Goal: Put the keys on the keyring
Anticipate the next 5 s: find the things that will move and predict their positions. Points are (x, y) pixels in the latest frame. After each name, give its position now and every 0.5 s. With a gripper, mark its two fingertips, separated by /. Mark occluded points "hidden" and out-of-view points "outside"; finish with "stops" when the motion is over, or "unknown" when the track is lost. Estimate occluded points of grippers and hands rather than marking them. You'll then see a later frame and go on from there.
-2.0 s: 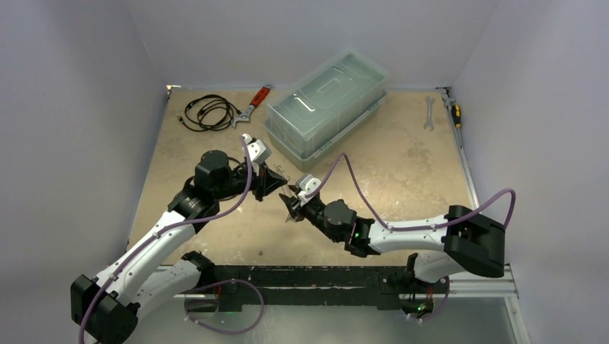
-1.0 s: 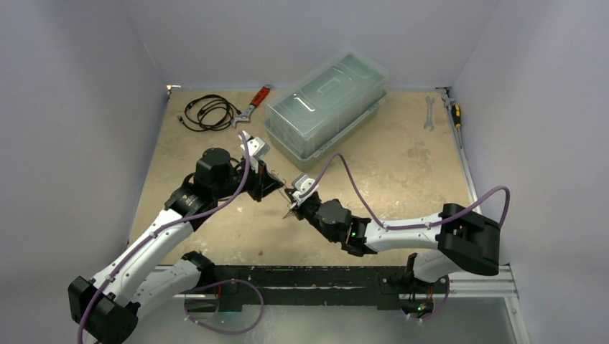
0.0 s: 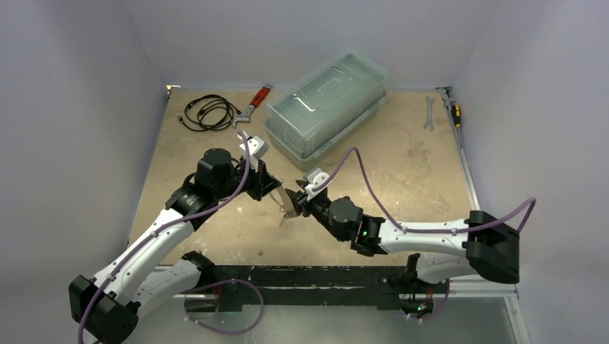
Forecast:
small key with black head: hidden hidden hidden (370, 241) (370, 241) (369, 241) (368, 241) (365, 237) (353, 216) (338, 215) (323, 214)
robot's right gripper: (286, 188)/(295, 181) (309, 198)/(325, 193) (360, 223)/(374, 229) (374, 219)/(384, 225) (367, 230)/(379, 237) (371, 234)/(375, 237) (373, 236)/(374, 236) (374, 232)/(374, 232) (357, 214)/(357, 214) (337, 208)/(337, 208) (324, 210)/(324, 210)

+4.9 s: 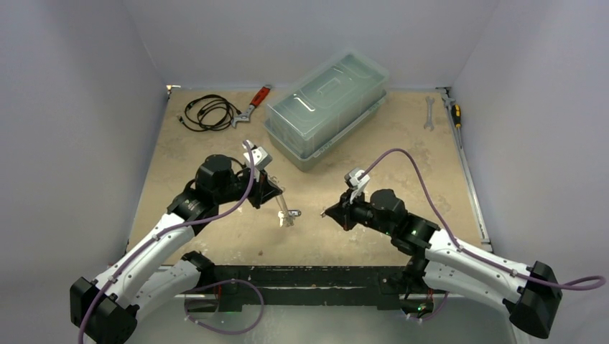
small key with black head: (324, 214) (313, 212) (303, 213) (294, 212) (291, 207) stops
robot's right gripper: (326, 210)/(326, 210) (315, 204)/(315, 204) (305, 211)/(305, 211) (295, 207)/(295, 207) (292, 202)/(292, 202) (294, 196)/(294, 196) (294, 195)/(294, 195) (293, 198)/(295, 195) (298, 201)/(303, 191) (299, 208)/(301, 197) (296, 201)/(297, 193)

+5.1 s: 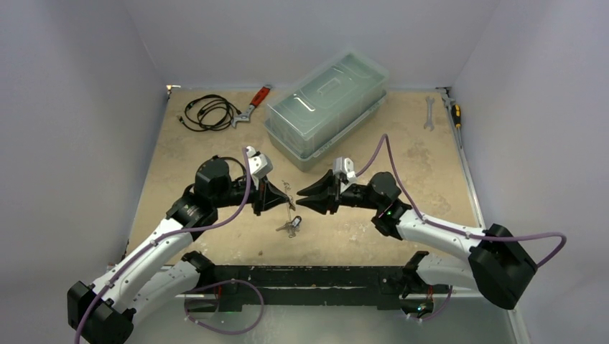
long metal keyring with keys: (289, 210) (289, 210) (288, 210) (289, 211) (289, 212) (290, 212) (290, 213) (295, 205) (299, 202) (300, 208) (302, 211)
small key with black head: (292, 204) (291, 205) (290, 205) (291, 206) (292, 207) (292, 207) (293, 207) (298, 199) (302, 198) (304, 200) (304, 202)
robot's left gripper: (289, 197)/(289, 198) (289, 198)/(289, 199) (289, 198)/(290, 199) (289, 198)/(290, 199) (290, 199)/(290, 200) (290, 199)/(290, 200) (290, 199)/(290, 200) (281, 186)/(288, 199) (275, 177)/(284, 194) (285, 183)/(289, 197) (294, 189)/(295, 203)
robot's right gripper: (296, 201)/(297, 193) (292, 204)/(292, 196) (292, 201)/(292, 192) (296, 203)/(296, 192) (293, 204)/(292, 194) (291, 201)/(290, 196) (290, 198)/(290, 198) (296, 182)/(296, 182) (299, 190)/(299, 190) (302, 193)/(302, 193) (303, 195)/(303, 195)

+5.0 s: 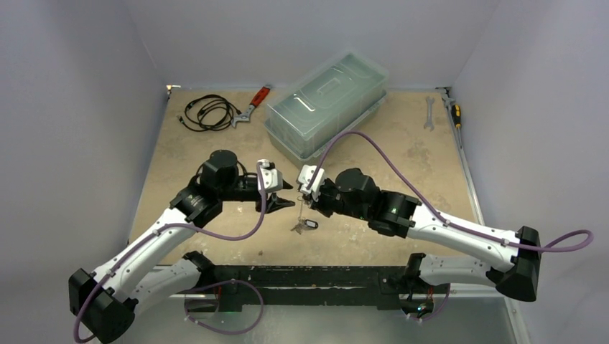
robot's left gripper: (294, 189)/(295, 203) (297, 196)/(297, 203) (299, 195)/(299, 206) (300, 197)/(300, 204) (302, 201)/(302, 202) (301, 197)/(302, 199) (300, 196)/(300, 197) (295, 201)/(295, 203) stops
robot's right gripper: (303, 195)/(303, 195) (303, 198)/(303, 198) (302, 198)/(302, 198) (302, 199)/(302, 199) (301, 200)/(301, 200) (303, 200)/(310, 181) (312, 206)/(316, 193) (310, 209)/(311, 199) (301, 209)/(301, 201) (298, 207)/(297, 200) (296, 203)/(296, 203)

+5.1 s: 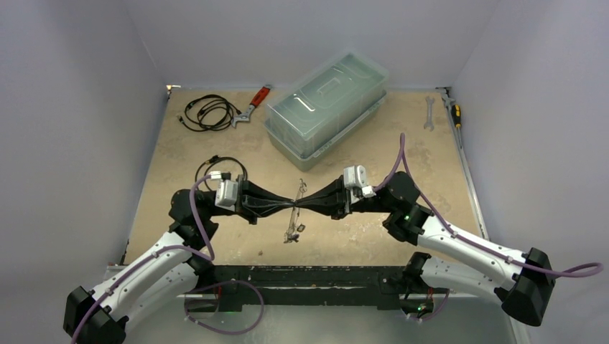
robot's left gripper: (294, 202)/(294, 203) (289, 186)/(291, 206) (293, 194)/(294, 209) (295, 201)/(295, 211) (297, 205)/(296, 213) (298, 206)/(297, 214) (297, 206)/(297, 213) (297, 206)/(297, 214) (297, 211)/(297, 212) stops

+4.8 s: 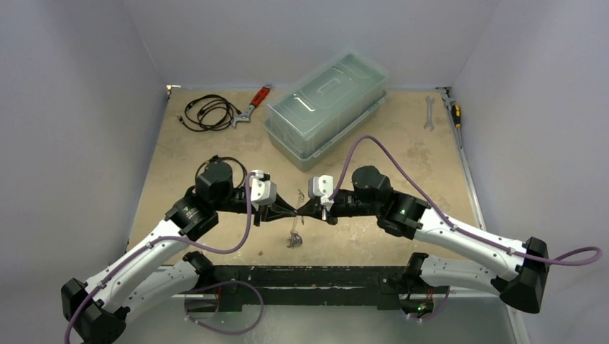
robot's right gripper: (296, 212)/(296, 212) (296, 214)/(297, 200) (303, 211)/(304, 201) (299, 206)/(300, 198) stops

